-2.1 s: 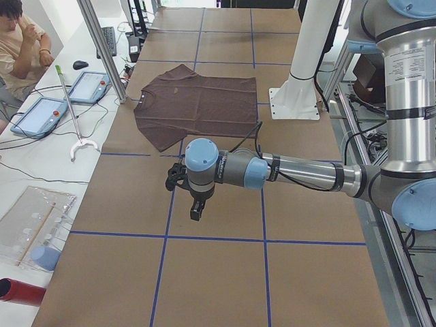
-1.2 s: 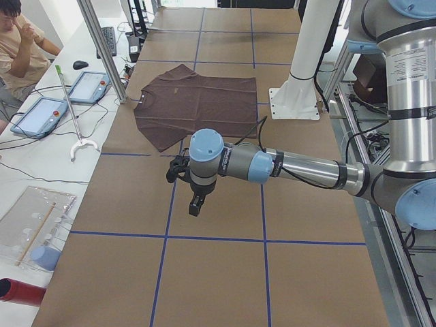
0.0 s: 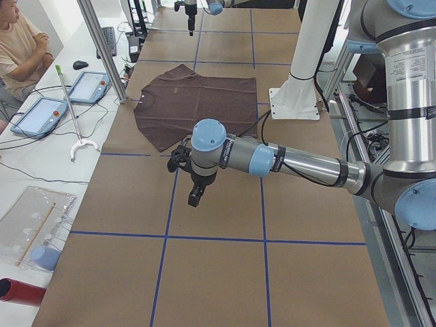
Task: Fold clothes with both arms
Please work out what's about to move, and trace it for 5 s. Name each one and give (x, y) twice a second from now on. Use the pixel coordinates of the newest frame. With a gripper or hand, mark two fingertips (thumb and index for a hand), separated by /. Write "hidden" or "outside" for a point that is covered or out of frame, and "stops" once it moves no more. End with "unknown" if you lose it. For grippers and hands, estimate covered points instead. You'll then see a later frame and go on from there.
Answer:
human hand on the left: (44, 38)/(48, 36) (45, 35)/(46, 32) (45, 33)/(44, 28) (45, 30)/(42, 25) (30, 21)/(26, 16) (20, 14)/(15, 9) (21, 11)/(19, 5) (22, 9)/(22, 1) (21, 9)/(21, 1) stops
human hand on the right: outside outside outside outside outside (38, 44)/(39, 49) (35, 27)/(34, 27) (32, 10)/(29, 5) (30, 8)/(27, 1) stops
robot's left gripper: (195, 203)/(206, 182) (194, 202)/(205, 181) (194, 202)/(204, 181) (194, 202)/(204, 181) (194, 202)/(204, 181) (194, 203)/(204, 182) (194, 203)/(204, 182) (193, 201)/(203, 180) (178, 178)/(189, 159) (171, 151)/(176, 134) (169, 146)/(170, 132)
robot's right gripper: (192, 36)/(194, 31) (180, 60)/(183, 54) (182, 66)/(186, 61) (182, 66)/(185, 63) (183, 66)/(184, 64) (182, 65)/(182, 65) (179, 76)/(180, 76) (175, 83)/(175, 83) (172, 83)/(174, 80) (178, 72)/(183, 67) (190, 60)/(194, 57)

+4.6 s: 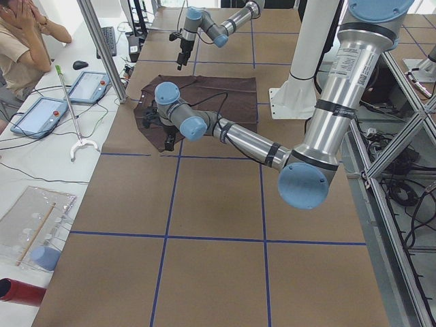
robot's left gripper: (171, 150)/(176, 133) (168, 146)/(170, 133) (165, 150)/(166, 139) (162, 151)/(163, 141) (161, 152)/(162, 144) (161, 148)/(162, 145) (163, 127)/(163, 127) (167, 116)/(167, 115) (163, 115)/(163, 114) (161, 111)/(161, 109) (173, 106)/(172, 96)
robot's right gripper: (179, 70)/(185, 66) (190, 60)/(195, 57) (192, 59)/(196, 56) (192, 59)/(196, 56) (192, 59)/(196, 56) (192, 59)/(196, 56) (192, 60)/(196, 56) (193, 60)/(198, 56) (194, 61)/(199, 57) (194, 61)/(199, 57) (197, 63)/(201, 59)

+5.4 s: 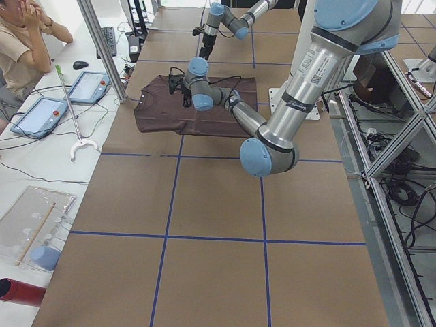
robot's left gripper: (187, 106)/(186, 94) (194, 112)/(194, 100) (200, 116)/(199, 104) (201, 118)/(200, 105) (201, 121)/(200, 108) (202, 121)/(201, 109) (203, 123)/(201, 110) (212, 124)/(211, 110) (246, 130)/(242, 118) (258, 136)/(253, 126) (258, 136)/(253, 126)
robot's right gripper: (205, 65)/(210, 61) (225, 67)/(229, 62) (238, 72)/(243, 68) (251, 79)/(256, 74) (253, 80)/(258, 75) (254, 80)/(258, 76) (255, 80)/(256, 79) (255, 77)/(255, 77) stops

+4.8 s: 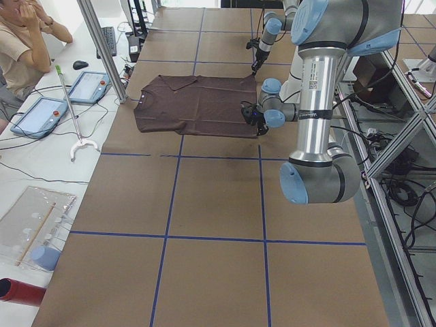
dark brown t-shirt: (197, 106) (197, 106) (197, 106) (197, 106) (197, 106) (197, 106) (202, 105) (206, 104) (207, 103) (198, 105) (189, 106)
human hand on the left: (21, 12)/(22, 5) (32, 14)/(37, 5) (30, 14)/(34, 6) (27, 14)/(29, 7) (24, 14)/(24, 8) (21, 16)/(22, 10) (20, 16)/(19, 9) (20, 17)/(15, 9) (18, 17)/(12, 9) (15, 18)/(10, 11) (12, 18)/(9, 13)
human hand on the right: (31, 9)/(27, 3) (41, 10)/(41, 3) (40, 10)/(39, 3) (38, 10)/(35, 4) (36, 11)/(32, 6) (40, 18)/(37, 14) outside outside outside outside outside
robot's left gripper: (258, 135)/(253, 126) (257, 137)/(253, 129) (257, 139)/(253, 132) (256, 137)/(254, 133) (256, 138)/(254, 133) (256, 137)/(254, 134) (256, 131)/(256, 130) (266, 113)/(266, 112) (261, 100)/(261, 99) (215, 107)/(215, 107) (179, 122)/(179, 122)
robot's right gripper: (254, 75)/(254, 75) (253, 75)/(253, 75) (253, 75)/(253, 75) (253, 75)/(253, 75) (253, 75)/(253, 75) (253, 75)/(253, 75) (253, 74)/(253, 74) (261, 65)/(261, 65) (252, 58)/(252, 58) (214, 63)/(214, 63) (182, 66)/(182, 66)

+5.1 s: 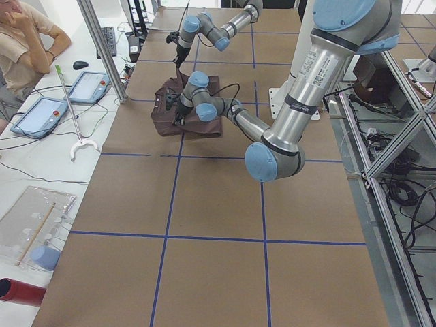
dark brown t-shirt: (187, 106) (186, 107) (185, 108) (185, 108) (185, 108) (185, 108) (185, 108) (197, 103) (215, 95) (228, 92) (239, 91)
human hand on the left: (11, 18)/(8, 13) (11, 21)/(7, 15) (11, 23)/(6, 18) (12, 23)/(6, 17) (12, 23)/(7, 17) (11, 23)/(7, 17) (10, 23)/(6, 18) (13, 20)/(9, 13) (17, 16)/(14, 6) stops
robot's left gripper: (175, 125)/(175, 125) (165, 130)/(165, 129) (165, 132)/(165, 127) (169, 132)/(168, 126) (171, 133)/(170, 126) (172, 132)/(171, 126) (172, 132)/(171, 126) (174, 129)/(172, 123) (184, 118)/(183, 111) (194, 109)/(193, 102) (221, 113)/(218, 106)
robot's right gripper: (178, 67)/(178, 67) (171, 69)/(171, 69) (170, 70)/(171, 69) (185, 69)/(189, 66) (205, 73)/(209, 70) (210, 77)/(215, 73) (212, 77)/(214, 76) (217, 75)/(217, 75) (249, 67)/(249, 67) (281, 69)/(281, 69) (277, 70)/(279, 67)

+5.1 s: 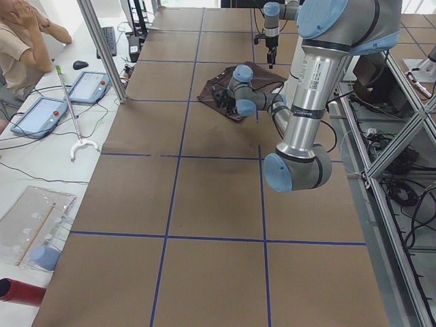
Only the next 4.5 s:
dark brown t-shirt: (241, 91) (241, 91) (241, 91) (241, 91) (240, 90) (234, 93) (224, 99) (213, 104) (203, 106) (201, 107)
robot's left gripper: (225, 115)/(222, 108) (234, 122)/(231, 115) (238, 124)/(235, 117) (239, 123)/(237, 118) (237, 119)/(237, 118) (224, 117)/(224, 117) (191, 114)/(191, 114) (165, 114)/(165, 114) (157, 113)/(156, 111) (163, 115)/(163, 109)
robot's right gripper: (272, 69)/(274, 66) (256, 65)/(261, 60) (255, 65)/(260, 60) (255, 65)/(260, 60) (255, 66)/(260, 60) (251, 64)/(256, 59) (242, 63)/(248, 60) (237, 66)/(242, 63) (232, 75)/(238, 71) (231, 85)/(238, 80)

